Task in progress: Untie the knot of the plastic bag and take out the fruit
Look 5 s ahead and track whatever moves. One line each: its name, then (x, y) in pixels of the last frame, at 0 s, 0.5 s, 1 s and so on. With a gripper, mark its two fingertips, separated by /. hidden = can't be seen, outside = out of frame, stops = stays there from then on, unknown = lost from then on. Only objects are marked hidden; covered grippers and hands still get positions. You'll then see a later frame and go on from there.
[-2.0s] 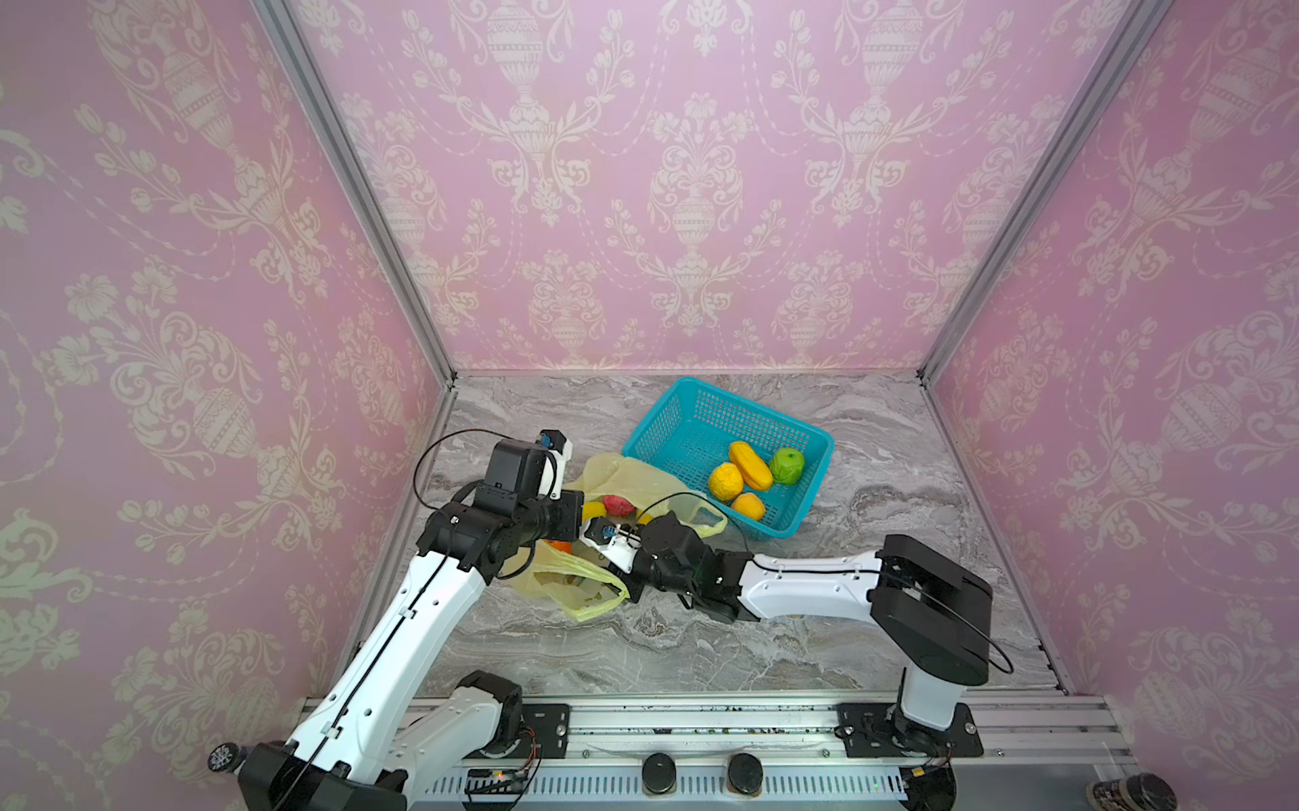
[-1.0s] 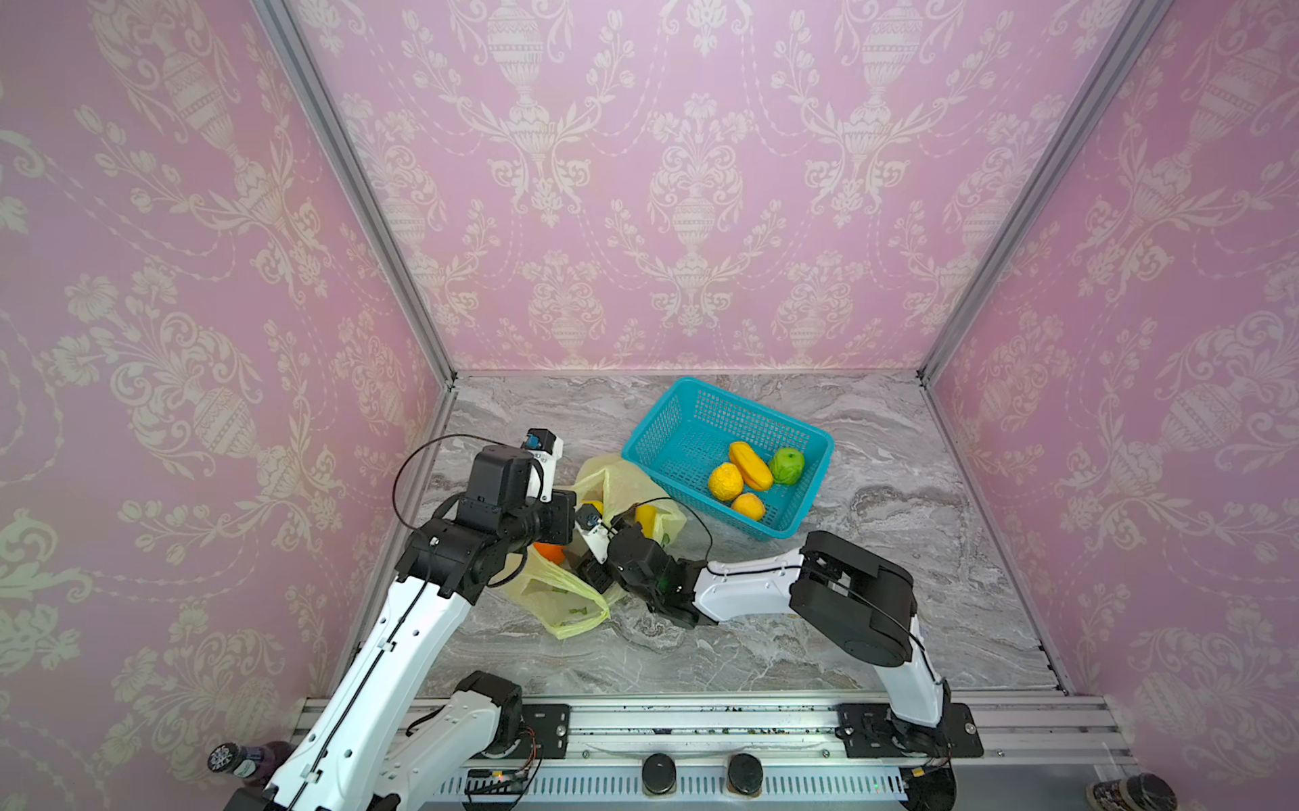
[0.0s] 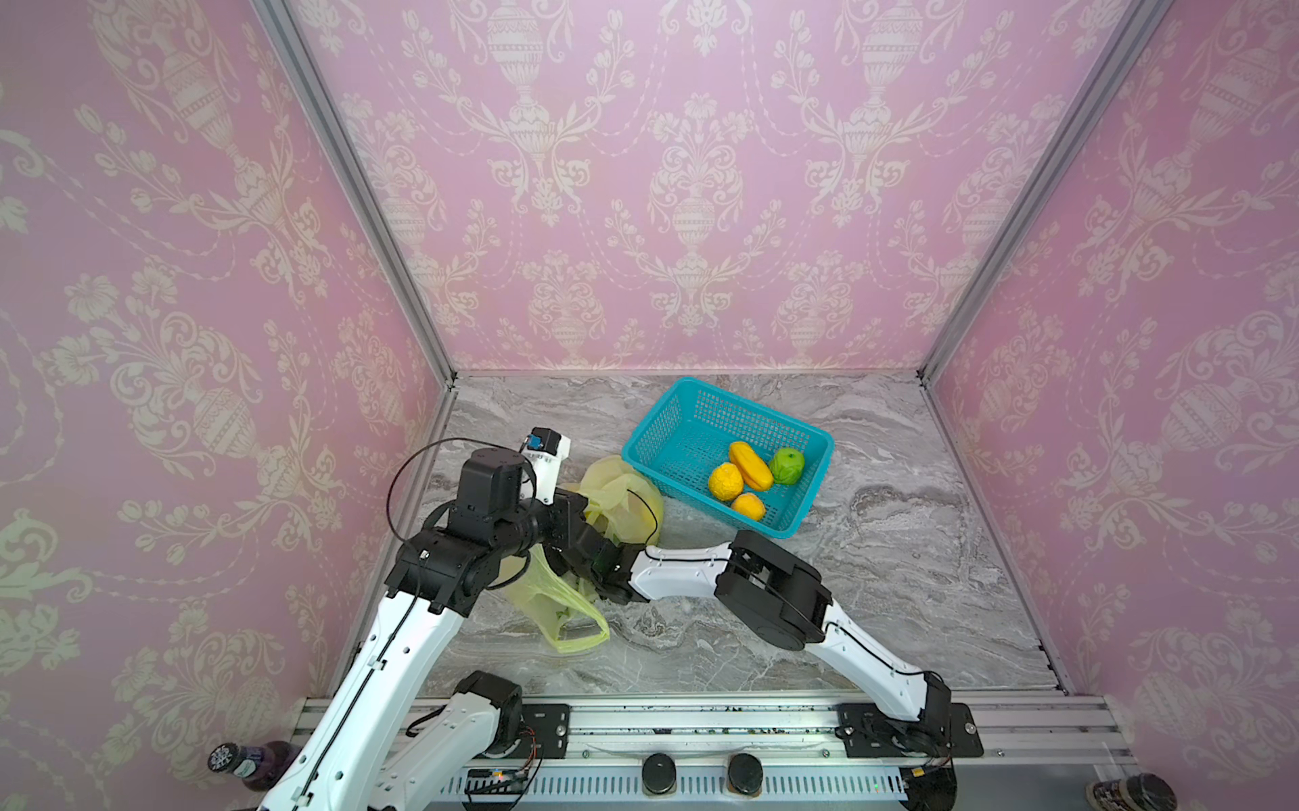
orange: hidden (558, 541) (572, 572) (624, 592) (722, 537) (751, 462) (710, 442) (726, 438) (745, 444) stops
robot's left gripper: (585, 501)/(586, 501) (568, 498)/(569, 498) (562, 499)/(564, 499) stops
robot's right gripper: (525, 545)/(557, 520) (549, 552)/(569, 534) (564, 571)/(581, 549) (603, 613)/(617, 578) (702, 544)/(725, 516) (740, 457)/(765, 452) (688, 450)/(710, 444) (727, 445)/(750, 443) (744, 456)/(783, 455) (757, 464)/(792, 460) (659, 589)/(674, 549)

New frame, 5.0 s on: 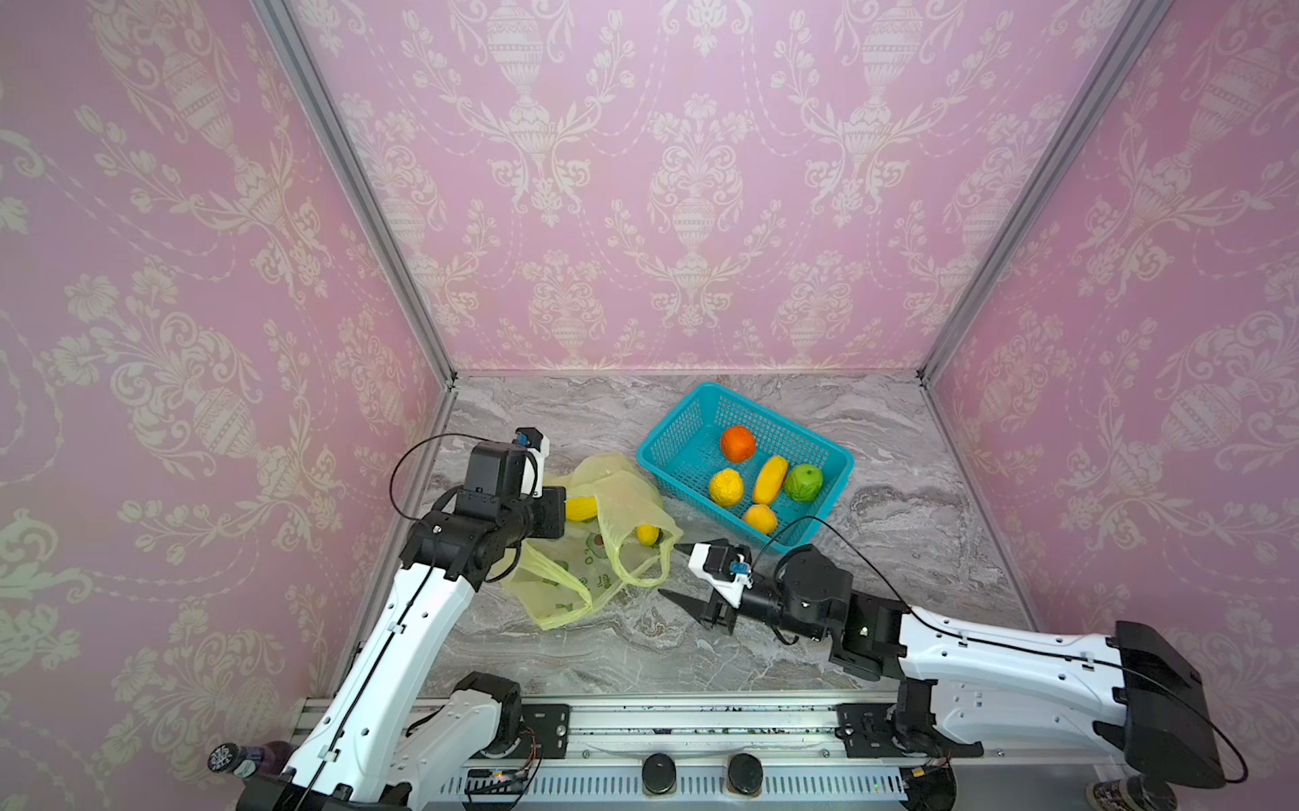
small yellow lemon: (647, 531) (647, 531) (647, 531) (645, 532) hidden hidden hidden hidden hidden hidden (619, 537)
robot's right gripper: (659, 589)/(674, 549) (601, 599)/(604, 583) (609, 630)/(612, 605) (580, 567)/(586, 552) (580, 529)/(604, 498) (604, 514)/(632, 483) (618, 505)/(635, 486) (629, 508)/(638, 498) (604, 508)/(630, 483) (614, 498)/(627, 486) (628, 507)/(633, 501)

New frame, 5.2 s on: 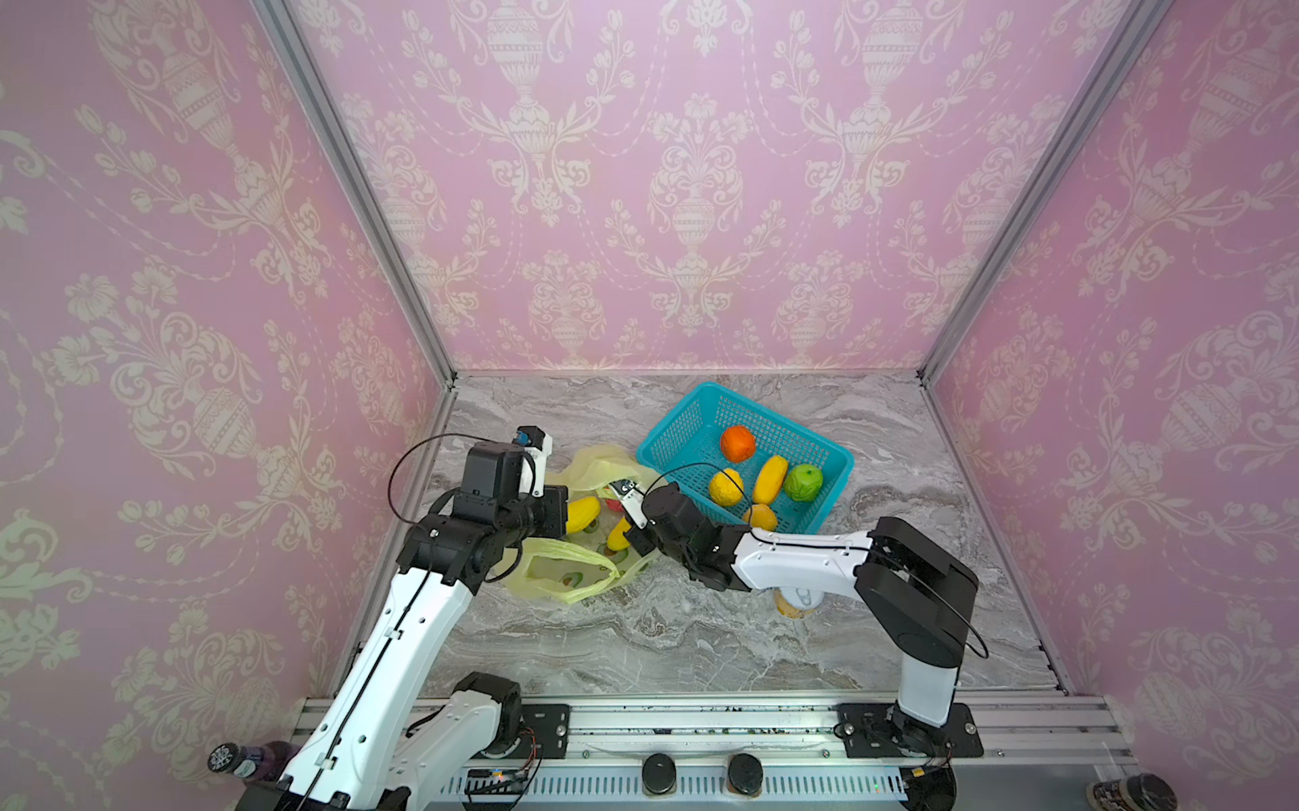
yellow-green plastic bag: (585, 527) (585, 527) (591, 533) (597, 538) stops
yellow banana: (578, 515) (578, 517) (595, 524) (611, 531) (627, 537) (624, 546) (612, 561) (607, 549) (610, 562) (674, 541) (753, 462)
small yellow lemon: (619, 537) hidden hidden hidden hidden hidden hidden hidden hidden (603, 515) (603, 515)
robot's left gripper: (562, 500)/(563, 500) (563, 500)/(564, 500) (595, 522)/(596, 522) (600, 528)/(601, 528) (603, 530)/(604, 530) (603, 530)/(604, 530) (593, 524)/(594, 525) (586, 515)/(587, 515) stops
robot's right gripper: (624, 507)/(630, 501) (608, 517)/(642, 490) (630, 543)/(667, 519) (630, 518)/(654, 507) (634, 525)/(645, 519) (624, 542)/(632, 535) (613, 573)/(620, 562) (608, 561)/(615, 552) (596, 591)/(602, 578) (672, 551)/(680, 538) (751, 467)/(761, 464)

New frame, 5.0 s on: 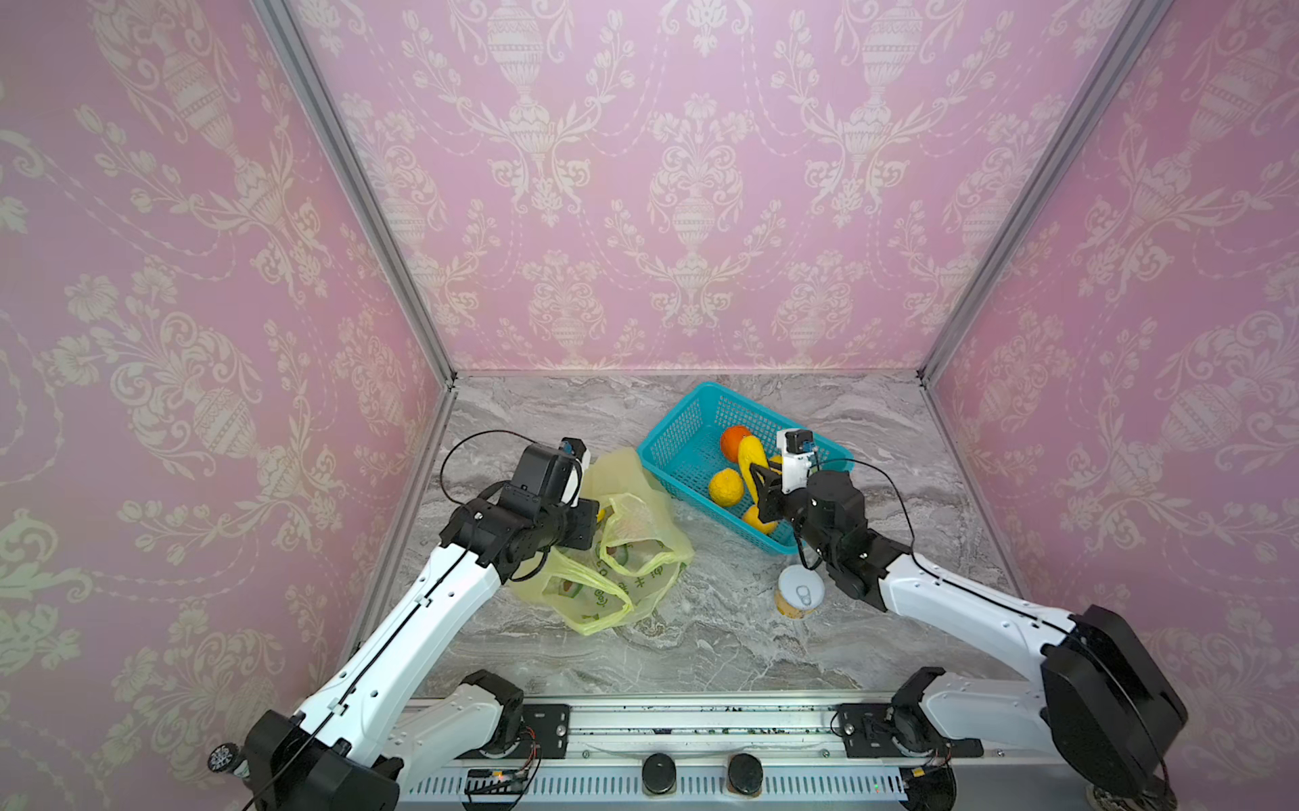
yellow banana: (753, 462) (721, 462) (718, 456) (708, 460) (698, 467) stops
pink-red fruit: hidden hidden hidden hidden hidden hidden (621, 535) hidden (619, 531) (622, 508) (608, 512)
robot's right gripper: (751, 467)/(761, 464) (720, 463)/(729, 461) (711, 466)/(737, 461) (711, 475)/(748, 466) (734, 486)/(758, 476) (664, 571)/(671, 551) (632, 573)/(635, 561) (619, 596)/(620, 589) (612, 558)/(617, 547) (609, 529)/(640, 497) (603, 520)/(628, 501)

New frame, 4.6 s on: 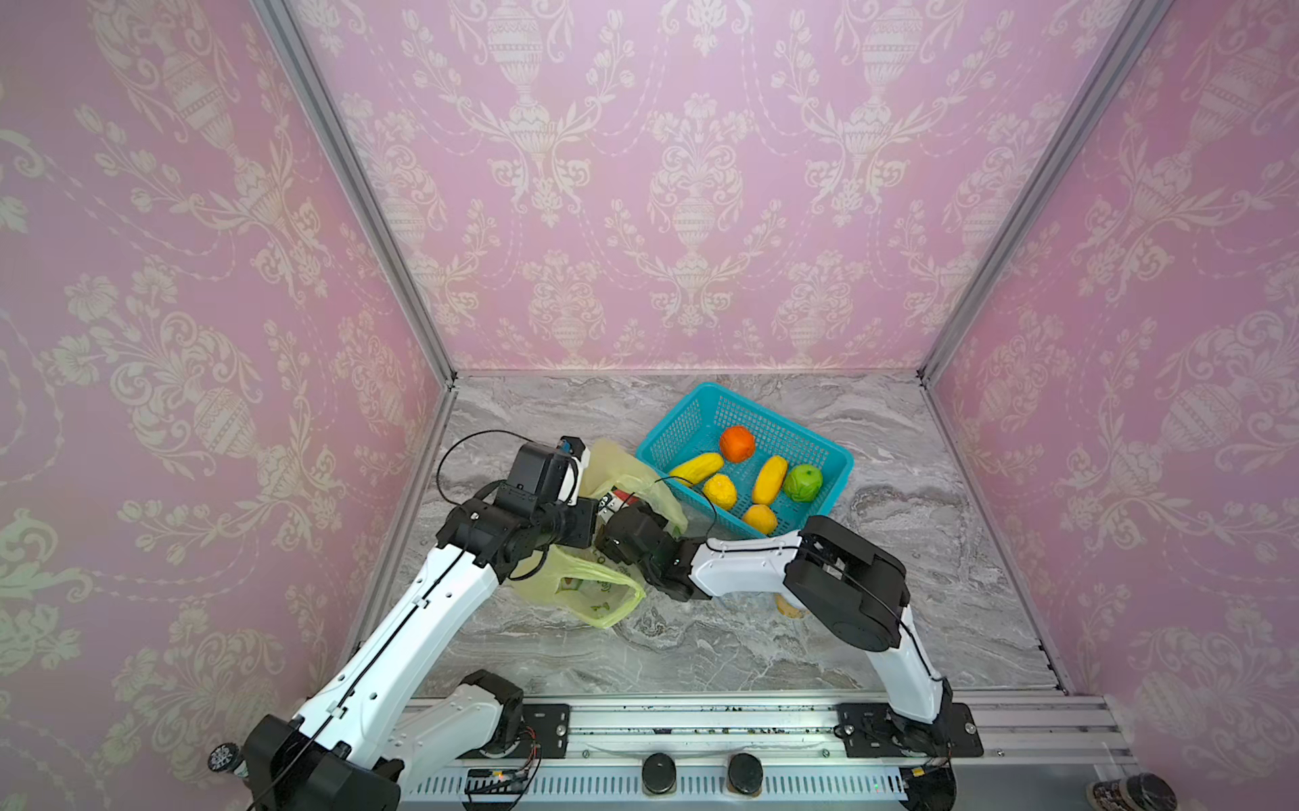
pink-red fruit: (623, 503) (607, 513) hidden hidden hidden (613, 505) hidden hidden (601, 533) (595, 535) (597, 551)
robot's right gripper: (605, 525)/(638, 493) (605, 518)/(624, 503) (621, 539)/(631, 528) (590, 500)/(629, 479) (619, 511)/(630, 505) (608, 513)/(642, 493) (596, 489)/(633, 478) (617, 489)/(635, 484) (615, 518)/(631, 507) (592, 546)/(606, 530) (601, 582)/(612, 562)

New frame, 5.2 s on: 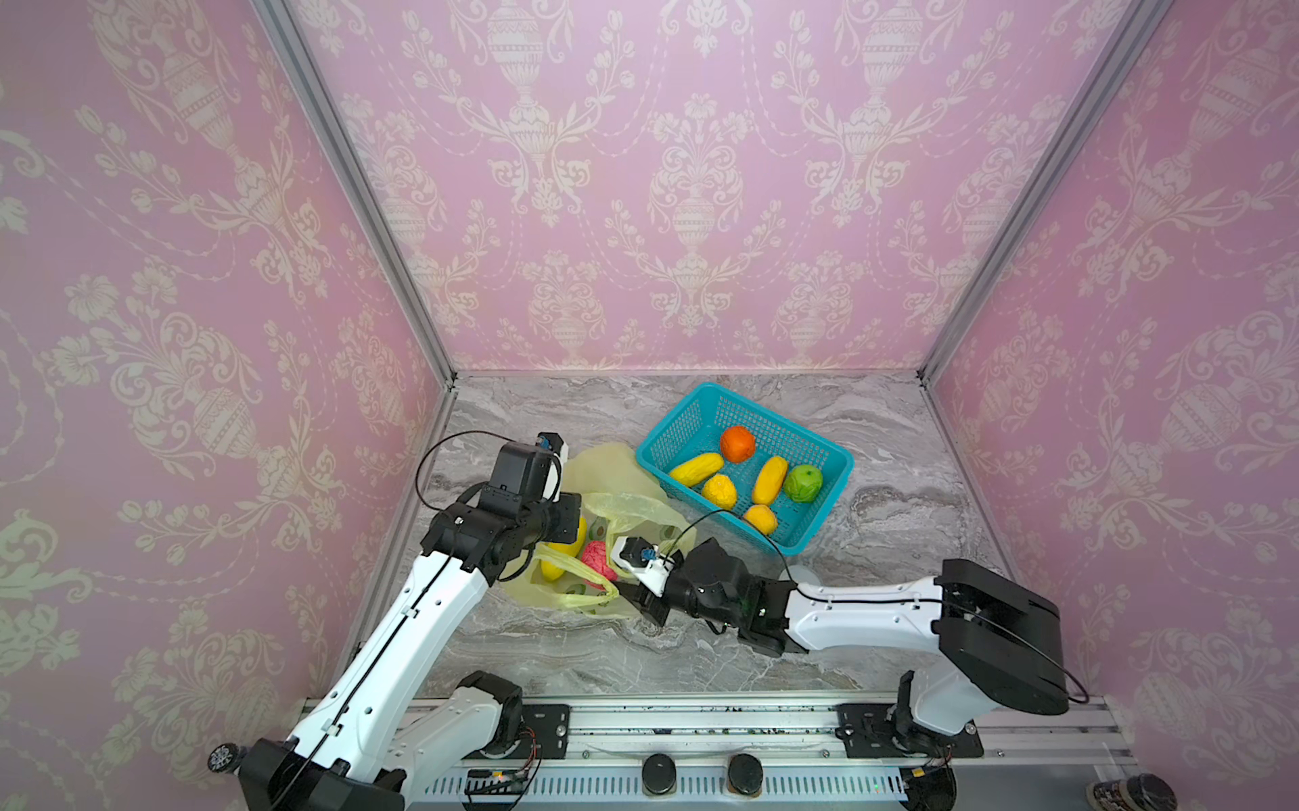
pink-red fruit: (599, 560) (657, 518) (724, 476) (769, 451) (761, 447) (749, 453) stops
small yellow lemon: (552, 568) (550, 569) (548, 569) (547, 570) (546, 574) (546, 574) (548, 574) (550, 573) (557, 559) (568, 527) hidden
robot's left gripper: (567, 508)/(568, 508) (567, 508)/(568, 508) (567, 508)/(568, 508) (567, 508)/(568, 508) (567, 507)/(568, 507) (568, 507)/(570, 507) (570, 507)/(572, 507) (570, 507)/(572, 507) (569, 506)/(570, 506) (582, 454)/(584, 454) (598, 465)/(599, 466)
robot's right gripper: (605, 581)/(616, 557) (645, 555)/(660, 532) (739, 475)/(760, 464) (759, 455)/(779, 454) (757, 451)/(778, 451) (766, 465)/(807, 464) (734, 513)/(748, 497) (651, 571)/(656, 557) (625, 594)/(632, 568) (606, 578)/(610, 568) (565, 570)/(590, 534)

